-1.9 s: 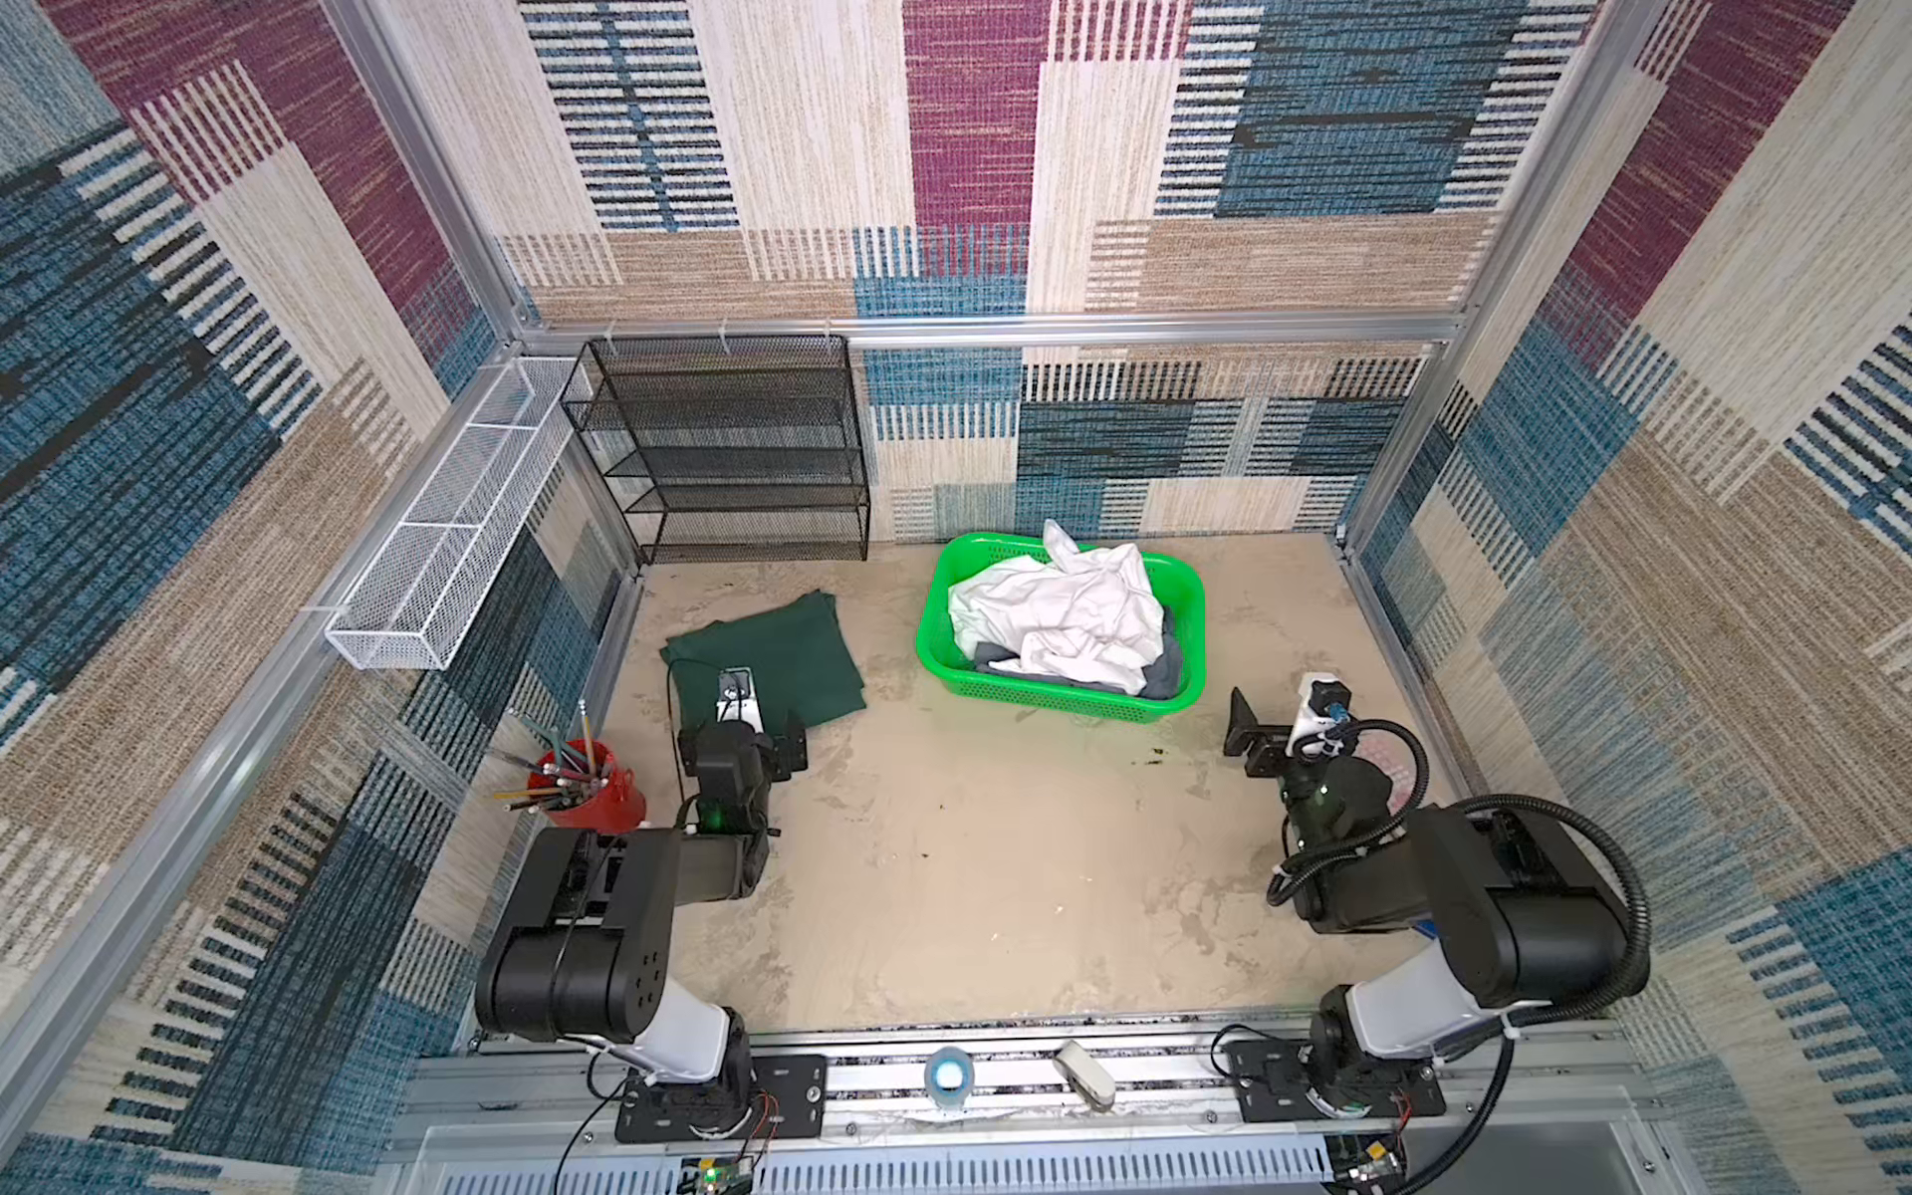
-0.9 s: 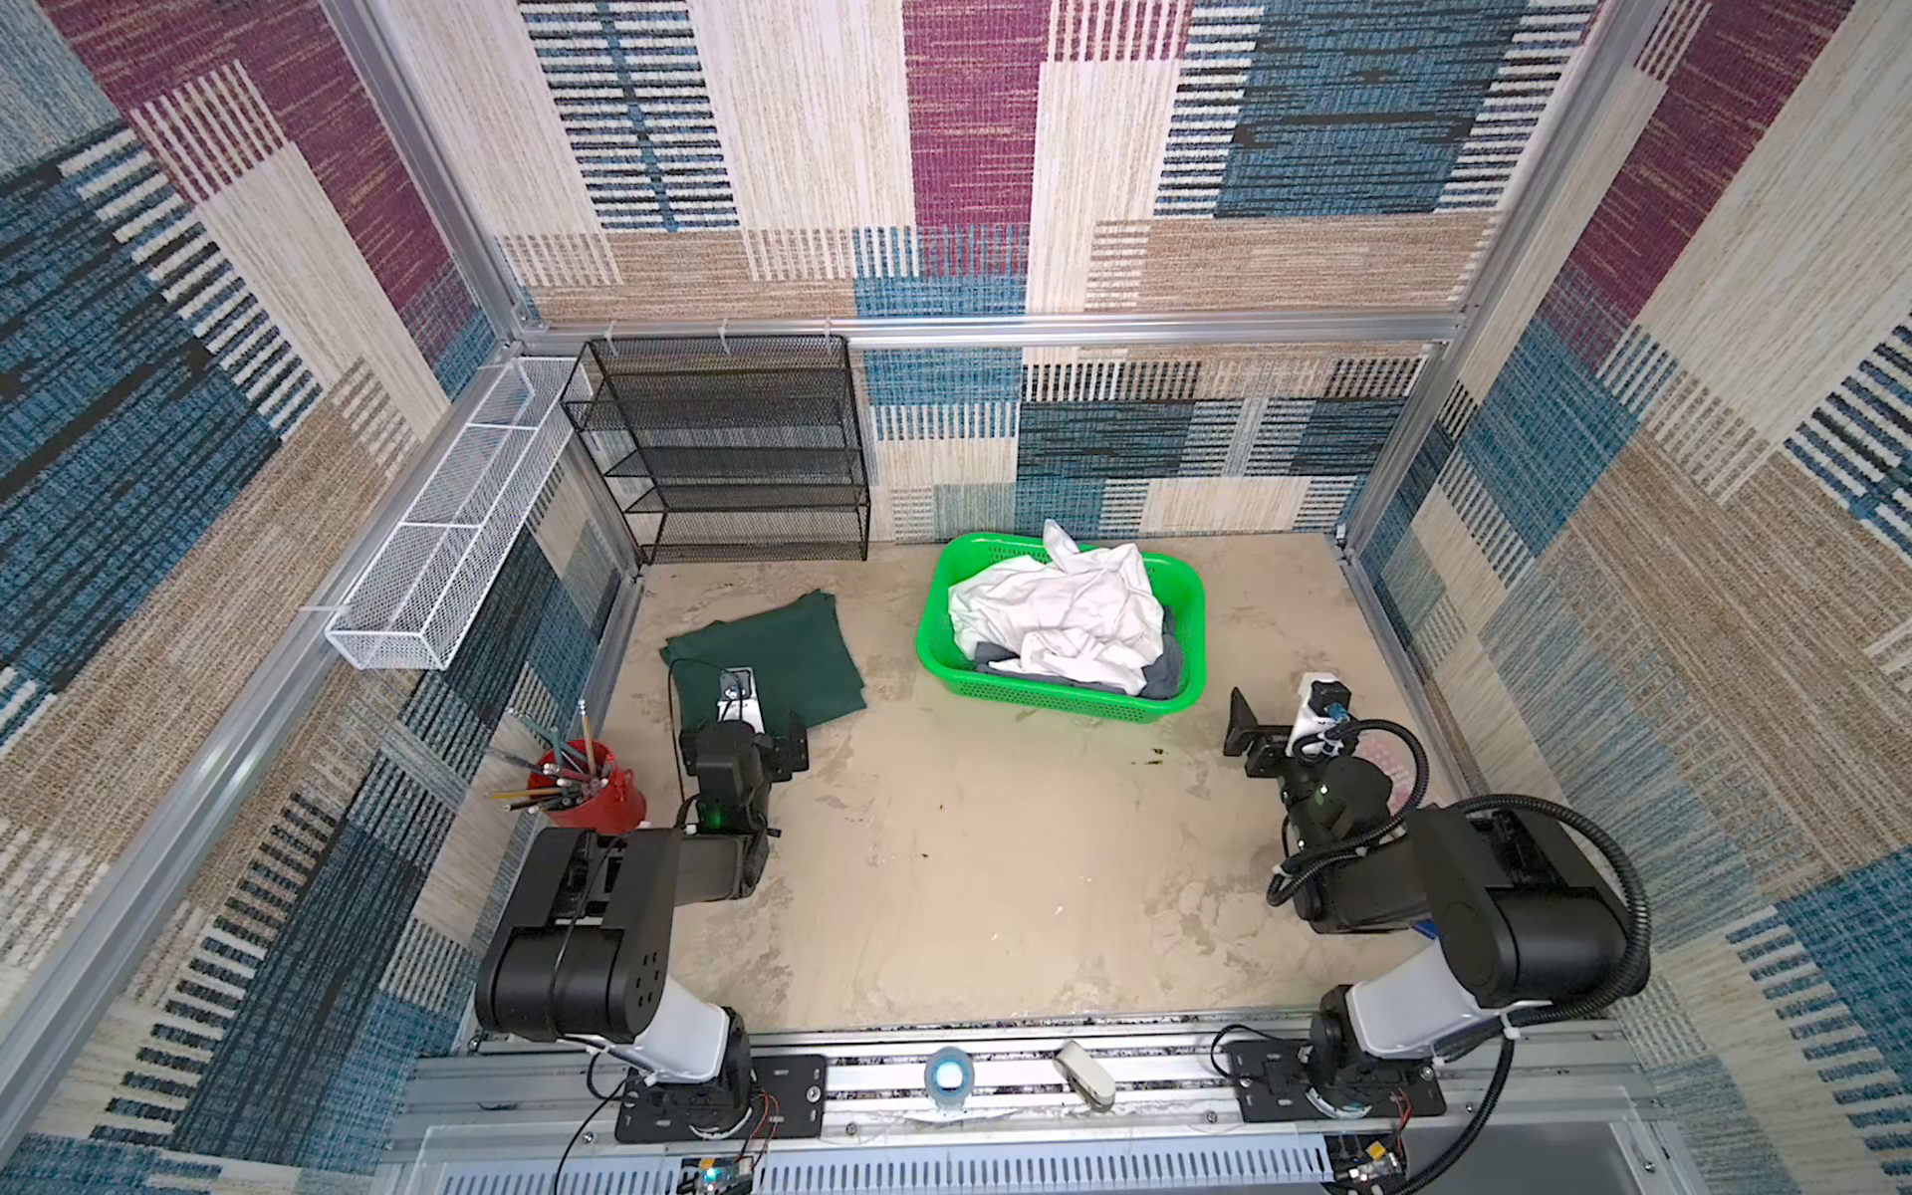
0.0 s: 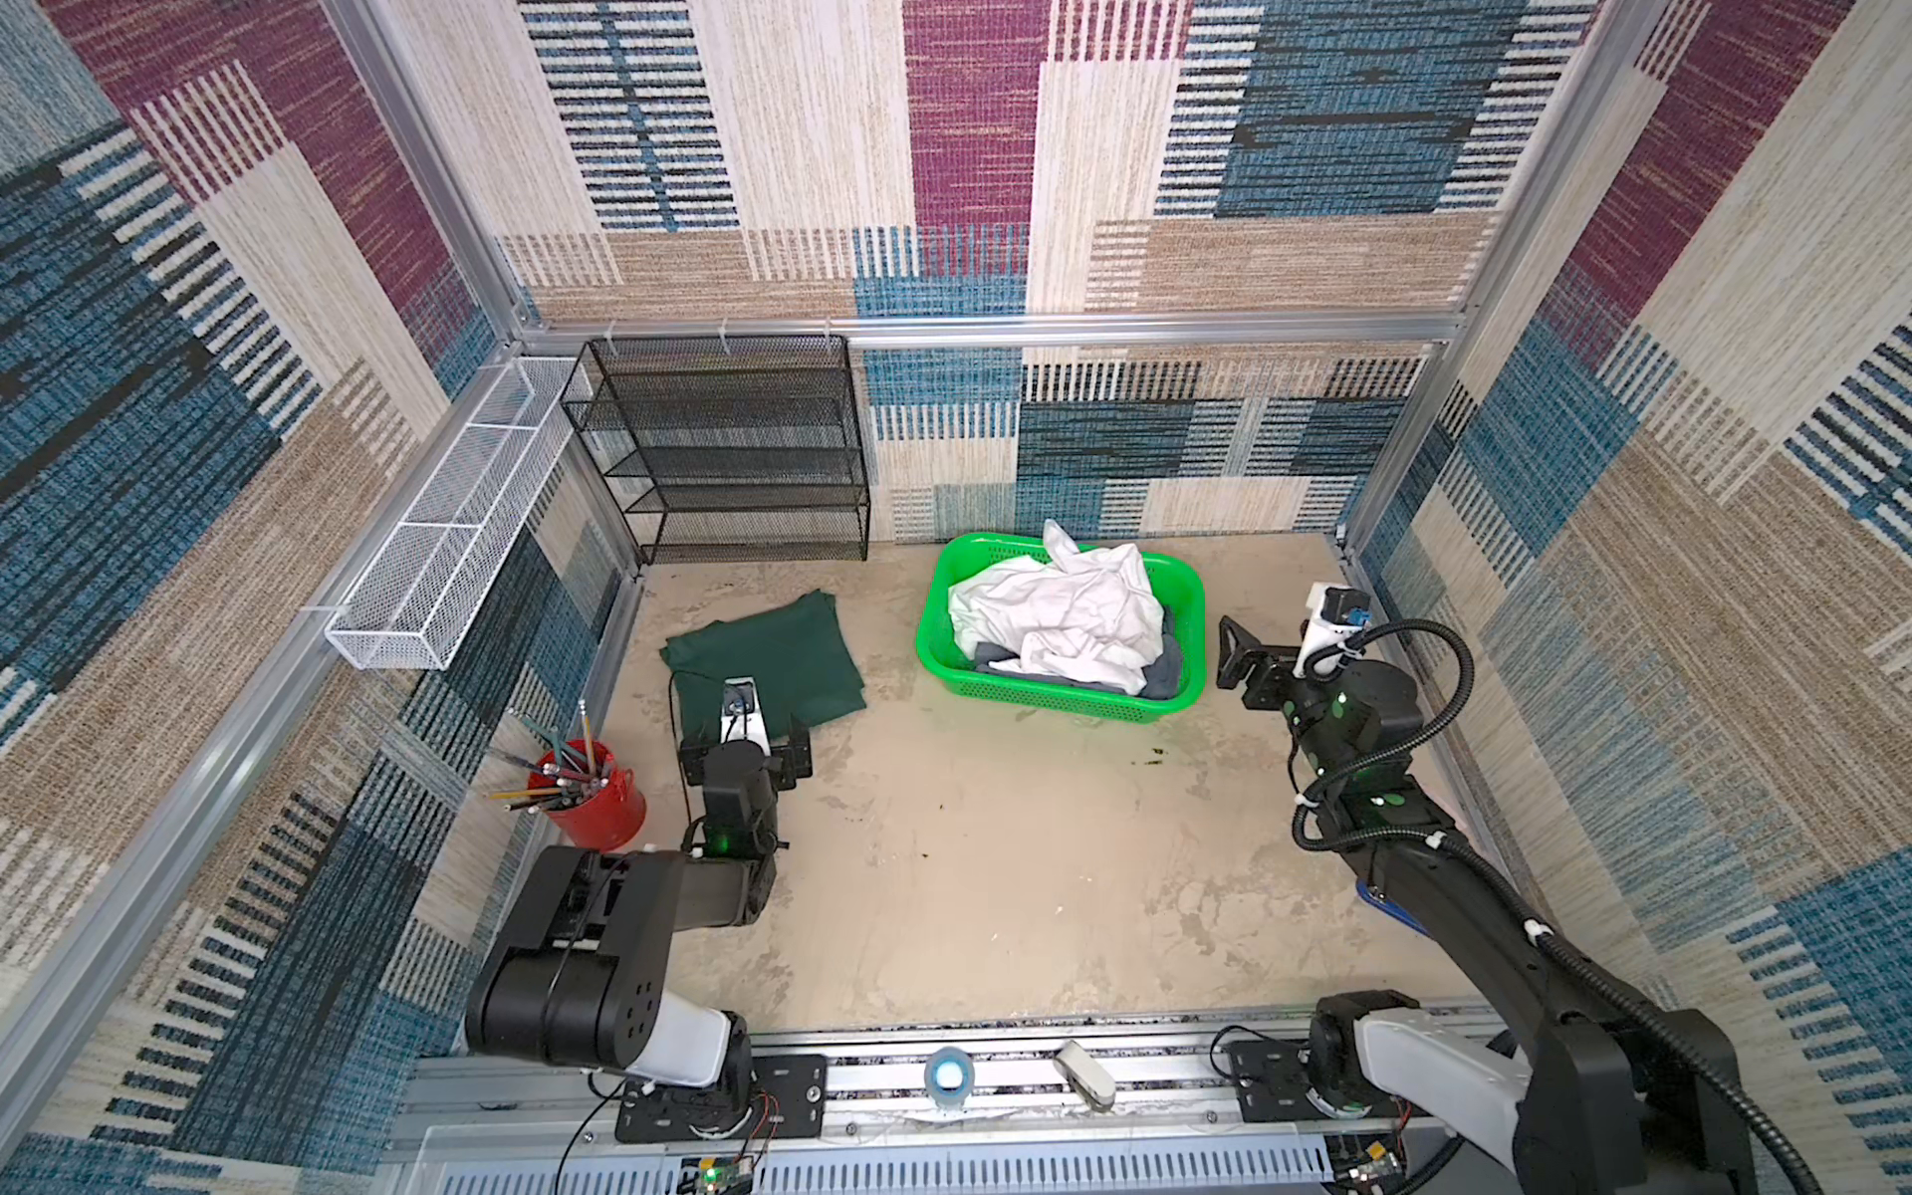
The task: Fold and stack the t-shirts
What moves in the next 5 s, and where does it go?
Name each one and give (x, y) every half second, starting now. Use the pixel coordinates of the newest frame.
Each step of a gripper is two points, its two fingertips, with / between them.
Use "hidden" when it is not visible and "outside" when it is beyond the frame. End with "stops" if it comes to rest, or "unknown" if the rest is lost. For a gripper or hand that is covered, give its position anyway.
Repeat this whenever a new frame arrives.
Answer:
green plastic basket: (1061, 627) (1061, 627) (1061, 627) (1073, 627) (1132, 625) (1270, 630) (1306, 600) (1323, 587) stops
white t-shirt: (1061, 612) (1061, 612) (1061, 612) (1074, 612) (1141, 612) (1291, 615) (1323, 588) (1337, 578) (1335, 582) (1328, 585) (1318, 580)
gray t-shirt: (1087, 651) (1087, 651) (1087, 651) (1087, 651) hidden hidden hidden hidden (1323, 615) stops
left gripper: (798, 720)/(804, 720) (866, 568)/(872, 574) (940, 648)/(940, 657) (938, 658)/(938, 667) (938, 659)/(938, 668) (944, 663)/(944, 672) (950, 670)/(950, 679) (972, 645)/(974, 654) (994, 626)/(997, 635) (998, 640)/(1001, 649) (998, 641)/(999, 650)
right gripper: (1222, 618)/(1228, 615) (1159, 642)/(1162, 633) (1043, 687)/(1049, 680) (1028, 693)/(1034, 685) (1058, 680)/(1064, 671) (1162, 648)/(1168, 639) (1186, 601)/(1192, 592) (1201, 565)/(1208, 556) (1228, 555)/(1241, 540) (1261, 568)/(1278, 545) (1283, 547)/(1295, 533)

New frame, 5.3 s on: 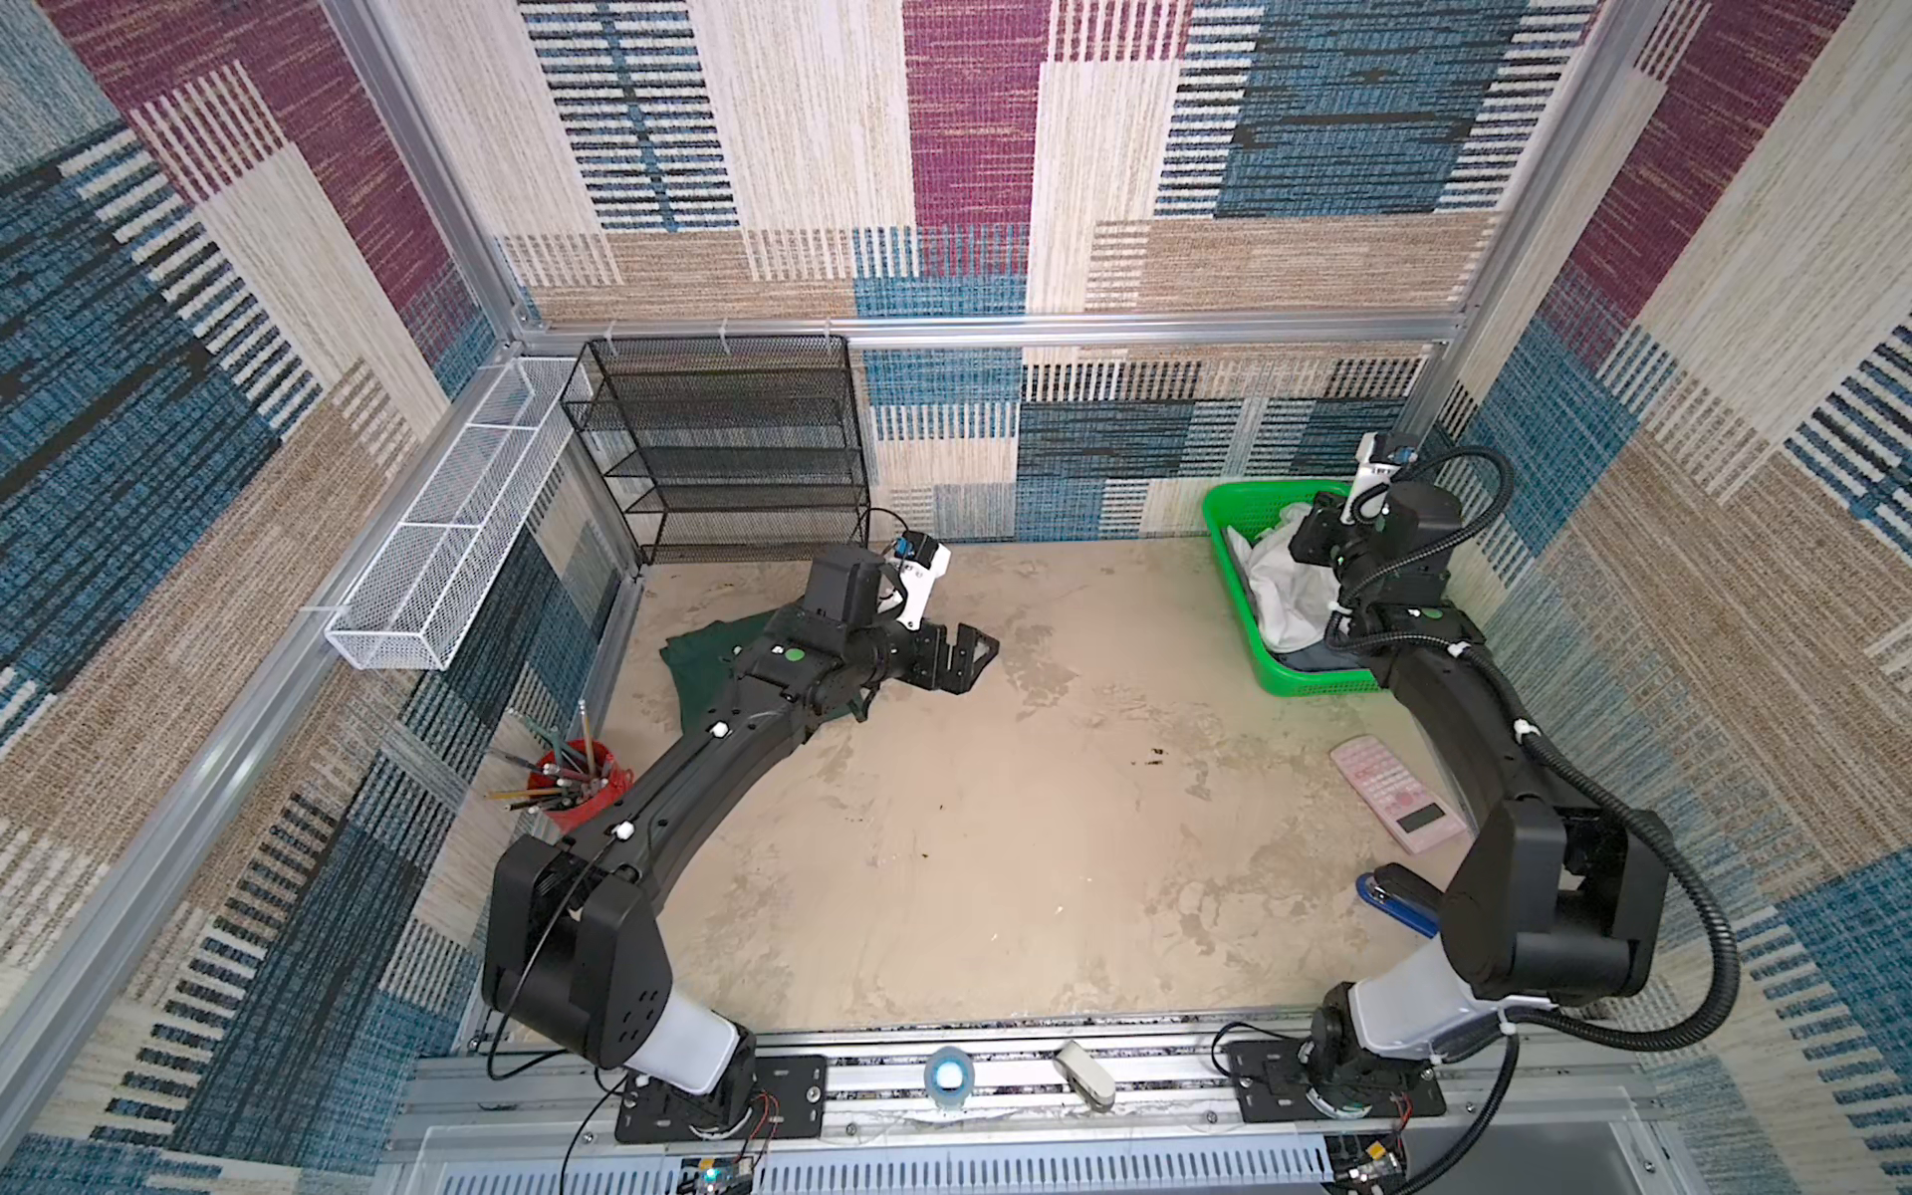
white t-shirt: (1311, 577) (1239, 603) (1144, 640) (1150, 641) (1162, 639) (1125, 648) (1053, 663) (1059, 648) (1053, 647) (1048, 641) (1045, 633)
left gripper: (998, 642)/(998, 651) (969, 679)/(969, 693) (929, 729)/(929, 749) (1022, 720)/(1014, 750) (1063, 694)/(1055, 716) (996, 652)/(993, 661) (898, 606)/(895, 615) (952, 595)/(945, 606) (1050, 746)/(1041, 775) (1057, 762)/(1048, 776) (948, 747)/(942, 758)
right gripper: (1297, 535)/(1306, 526) (1171, 553)/(1178, 544) (1009, 598)/(1012, 589) (1104, 654)/(1104, 629) (1168, 712)/(1168, 685) (1171, 715)/(1171, 688) (1170, 719)/(1170, 692) (1165, 727)/(1164, 701) (1151, 736)/(1148, 712) (1145, 747)/(1142, 726) (1148, 730)/(1147, 709)

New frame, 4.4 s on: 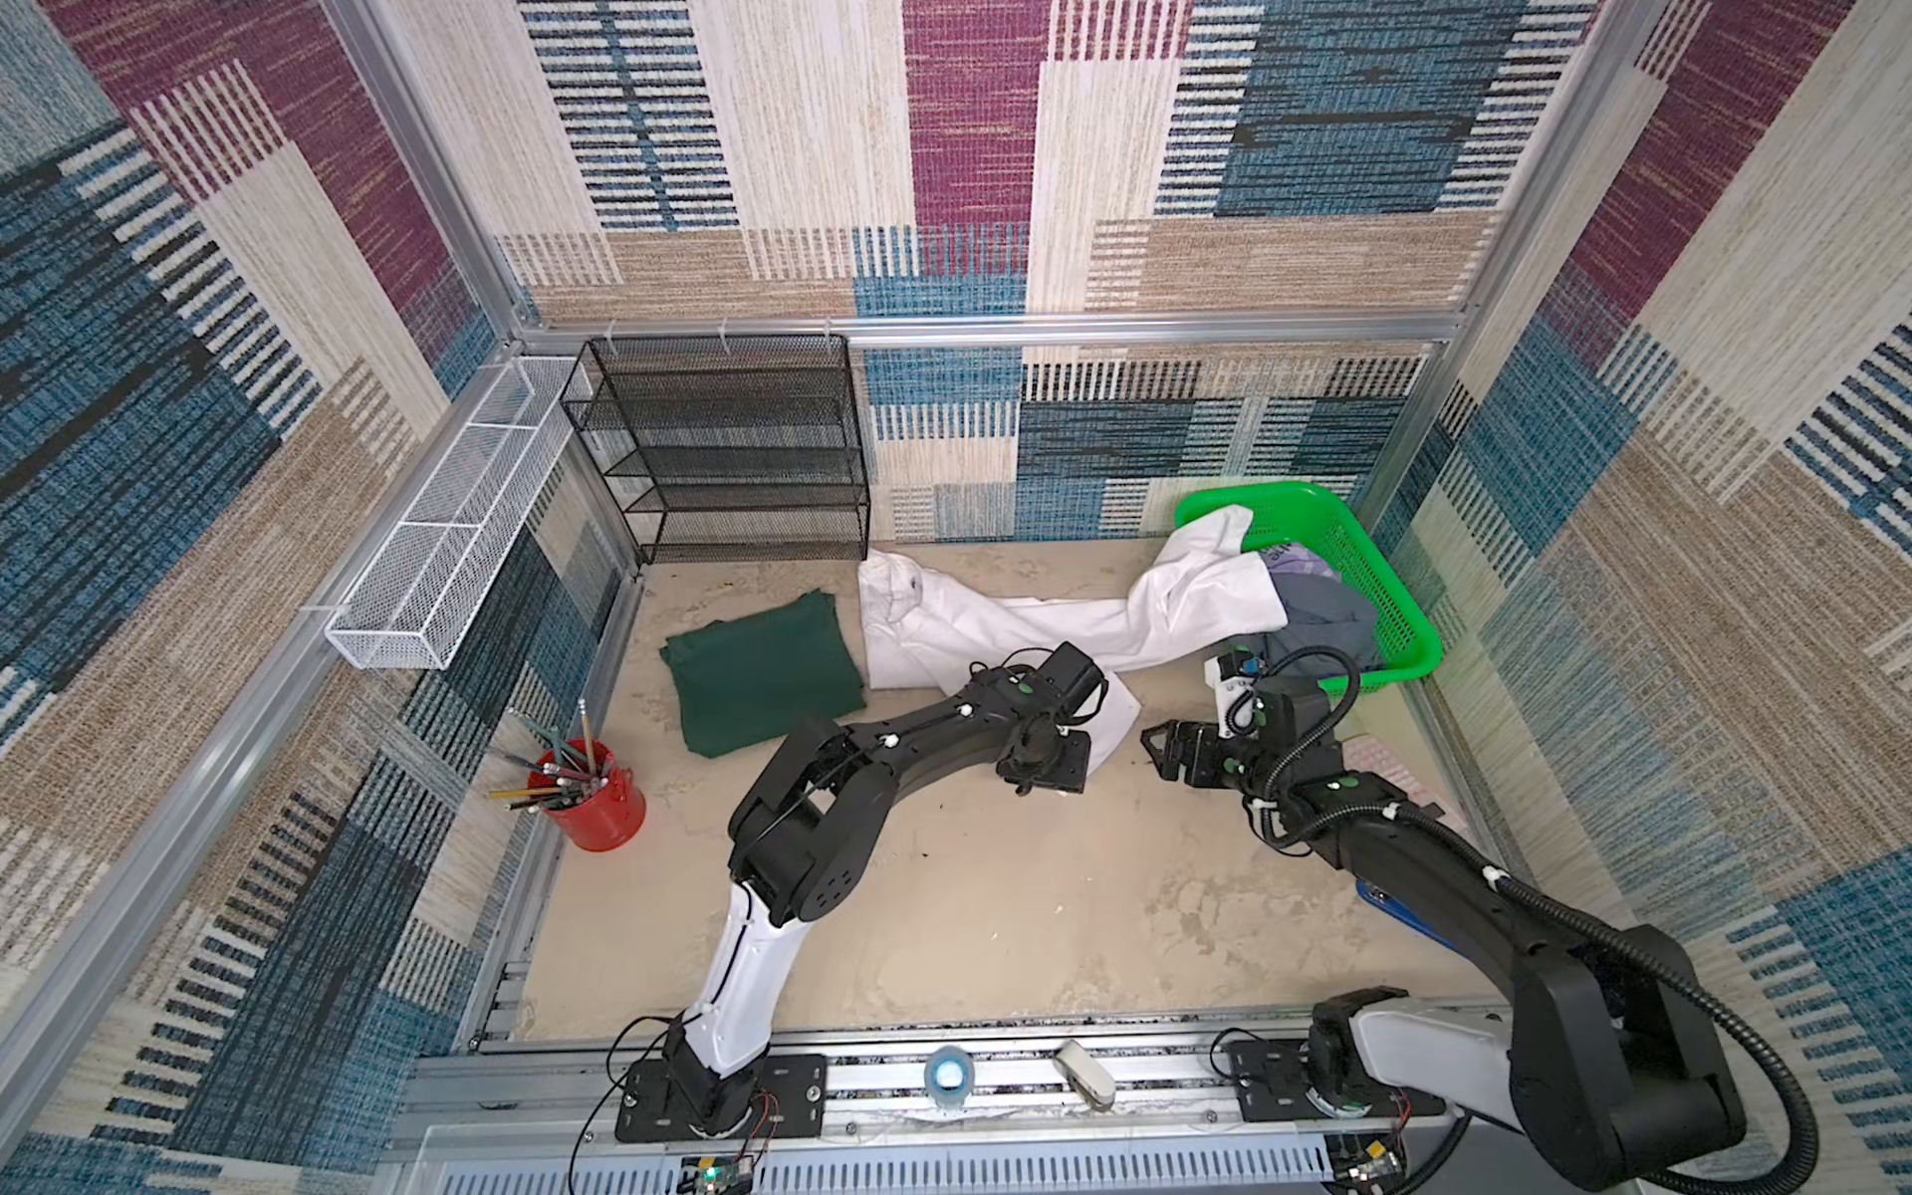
white t-shirt: (1049, 642) (1046, 635) (1043, 627) (943, 700) (923, 717) (923, 717) (931, 719) (962, 726) stops
left gripper: (1079, 765)/(1070, 780) (969, 750)/(963, 762) (860, 735)/(857, 744) (770, 801)/(767, 810) (762, 827)/(759, 838) (775, 824)/(772, 836) (780, 821)/(777, 833) (784, 817)/(781, 829) (789, 813)/(786, 825) stops
right gripper: (1144, 750)/(1141, 729) (1147, 733)/(1146, 713) (1150, 717)/(1150, 696) (1141, 691)/(1142, 670) (1109, 676)/(1112, 653) (1102, 697)/(1105, 668) (1126, 712)/(1129, 700) (1179, 760)/(1182, 744) (1156, 722)/(1160, 695) (1141, 685)/(1146, 661) (1139, 673)/(1144, 655)

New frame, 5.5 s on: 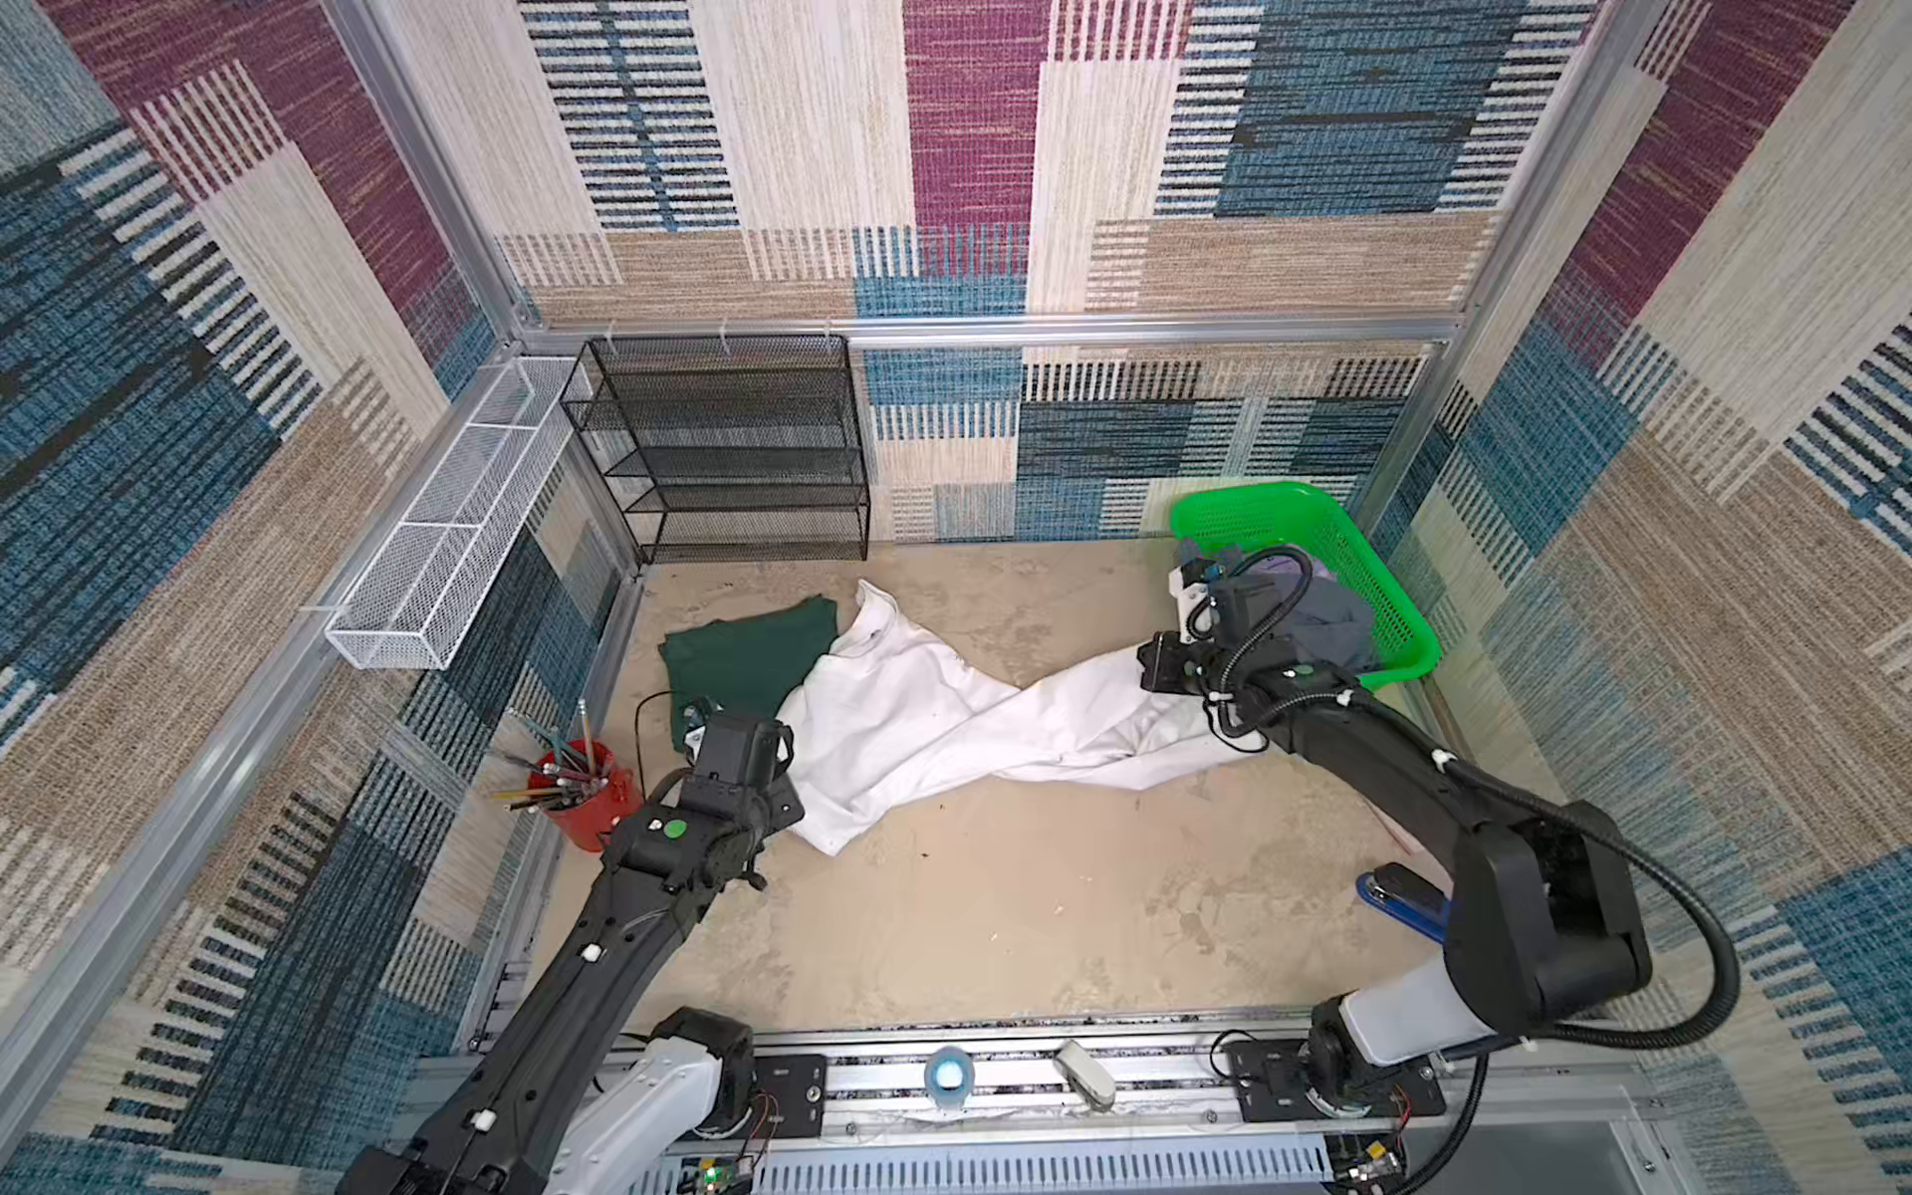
white t-shirt: (971, 723) (963, 726) (956, 729) (956, 729) (956, 729) (956, 729) (969, 726) (1004, 713) (1018, 652) (975, 590) (908, 618)
left gripper: (792, 795)/(789, 807) (793, 796)/(790, 808) (795, 797)/(792, 809) (798, 795)/(795, 807) (798, 795)/(795, 807) (798, 795)/(795, 807) (796, 779)/(793, 791) (790, 719)/(788, 730) (715, 557)/(718, 566) (531, 367)/(541, 372) (334, 253)/(350, 255)
right gripper: (1138, 660)/(1141, 648) (1146, 683)/(1151, 666) (1155, 703)/(1160, 682) (1166, 713)/(1169, 692) (1173, 727)/(1176, 703) (1167, 729)/(1170, 711) (1172, 692)/(1174, 682) (1182, 632)/(1186, 624) (1230, 501)/(1237, 494) (1335, 336)/(1346, 324) (1431, 258)/(1447, 243)

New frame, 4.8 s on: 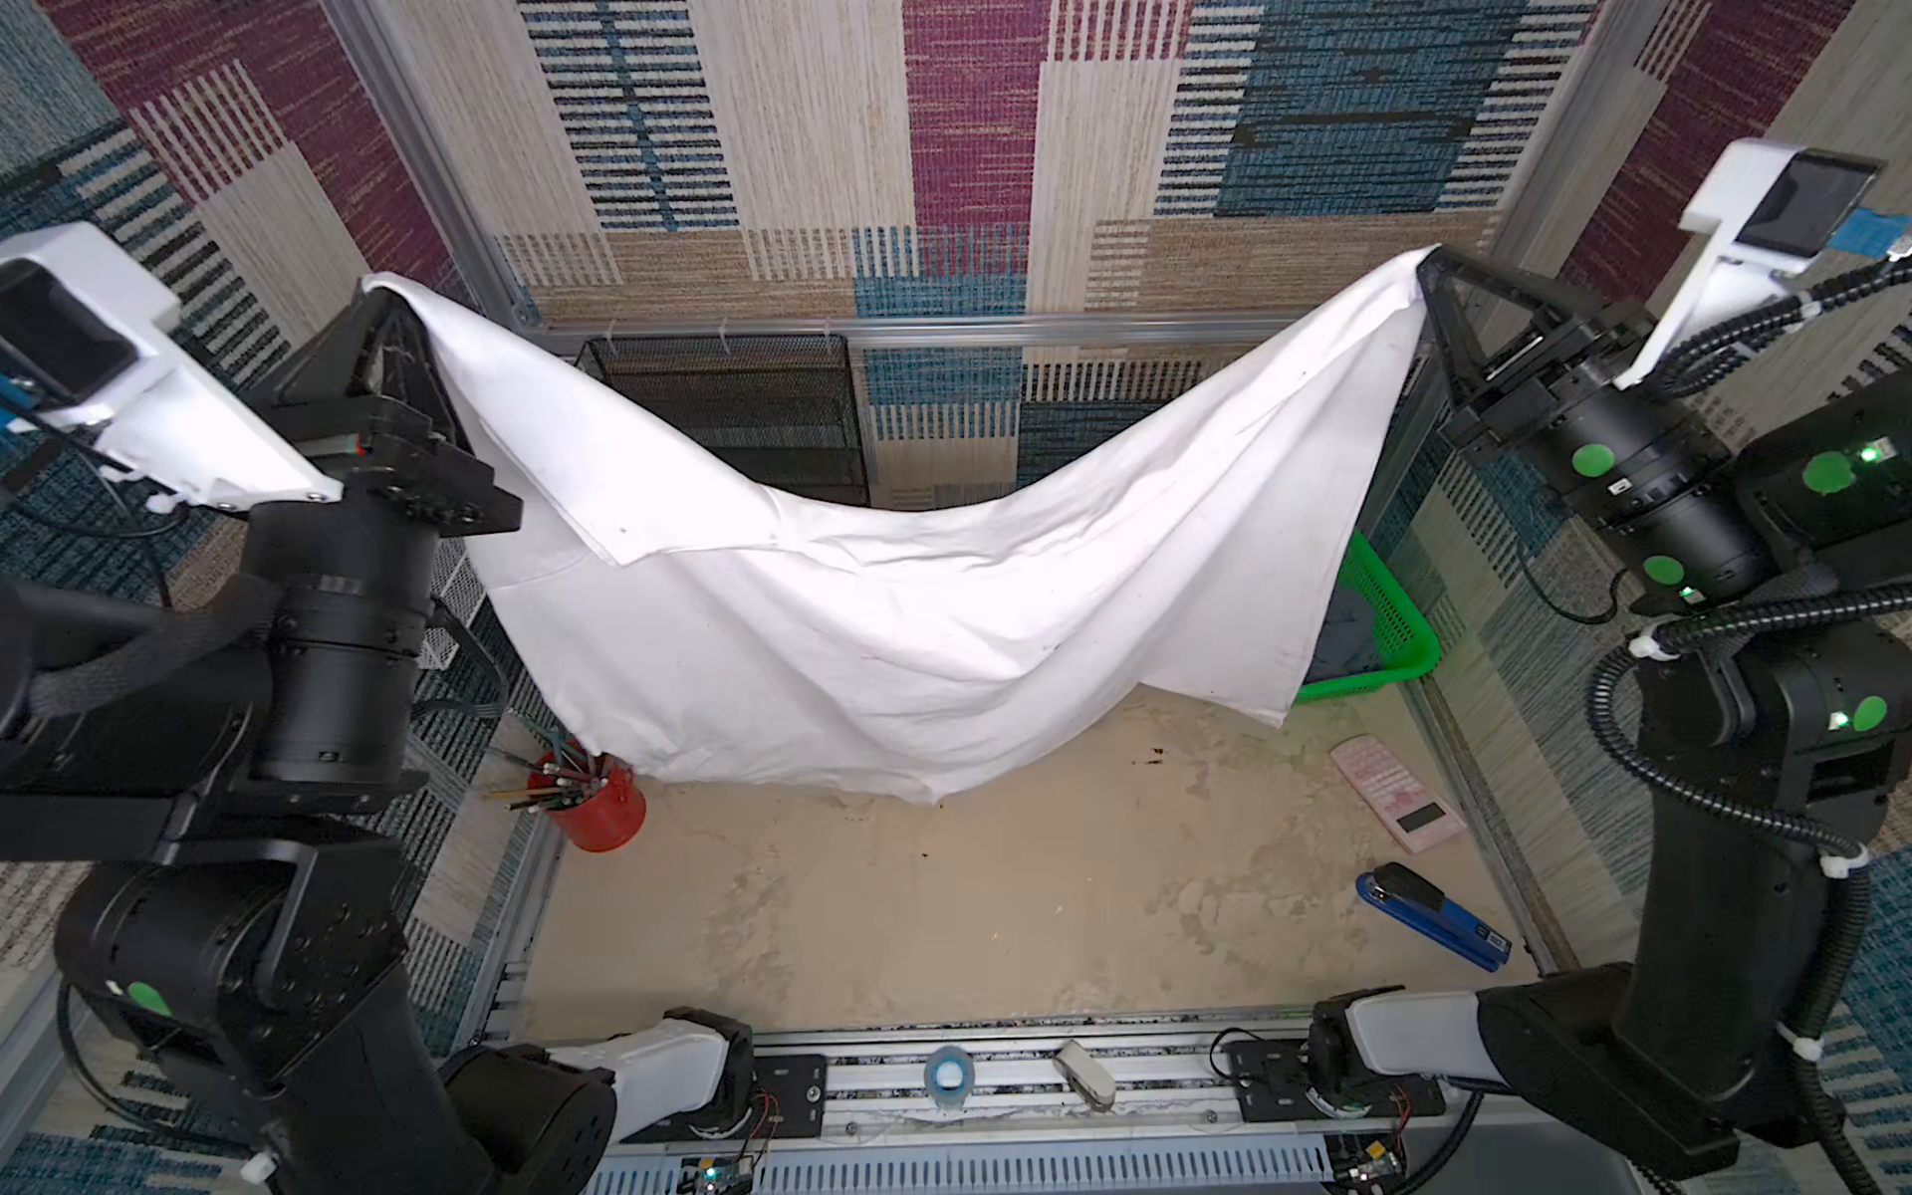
white t-shirt: (923, 589) (884, 663) (959, 808) (974, 827) (979, 804) (983, 789) (983, 789) (983, 789) (983, 789) (978, 779) (984, 761)
left gripper: (373, 287)/(388, 290) (275, 203)/(293, 203) (671, 539)/(681, 542) (788, 603)/(797, 606) (789, 604)/(812, 605) (793, 621)/(826, 614) (821, 633)/(848, 621) (838, 622)/(854, 615) (849, 603)/(861, 599) (857, 713)/(874, 696) (852, 771)/(885, 755)
right gripper: (1419, 266)/(1434, 251) (1449, 245)/(1467, 230) (1247, 551)/(1255, 541) (1175, 584)/(1181, 573) (1142, 558)/(1149, 540) (1107, 634)/(1113, 614) (1085, 722)/(1090, 704) (1082, 729)/(1088, 711) (1090, 740)/(1096, 724) stops

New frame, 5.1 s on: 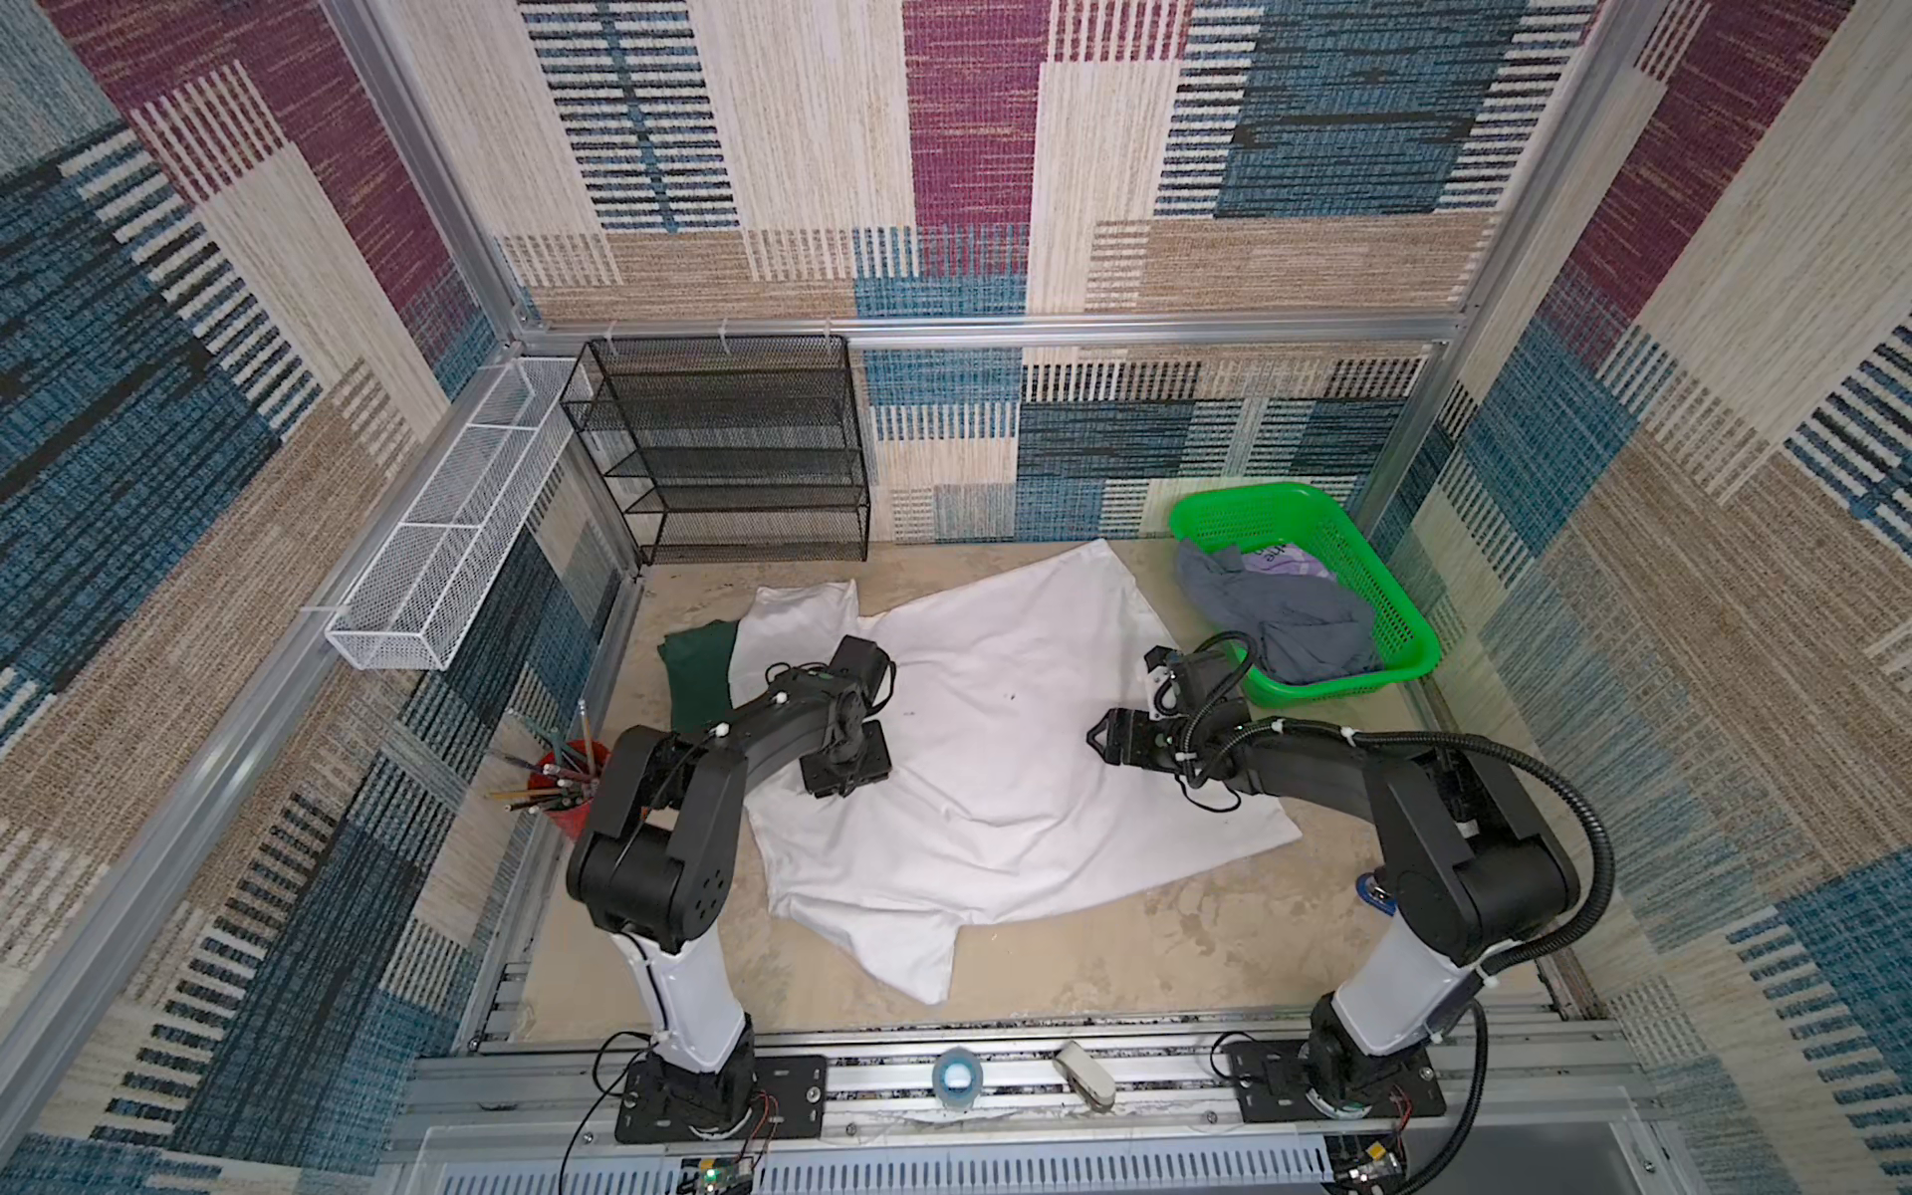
left gripper: (851, 786)/(887, 771) (872, 771)/(905, 759) (845, 881)/(872, 863) (845, 889)/(862, 879) (904, 780)/(921, 774) (878, 847)/(906, 833) (872, 912)/(903, 894) (931, 921)/(955, 909) (906, 947)/(931, 936) (863, 965)/(890, 953) (866, 952)/(893, 940)
right gripper: (1087, 741)/(1090, 726) (1096, 702)/(1099, 687) (1081, 744)/(1087, 729) stops

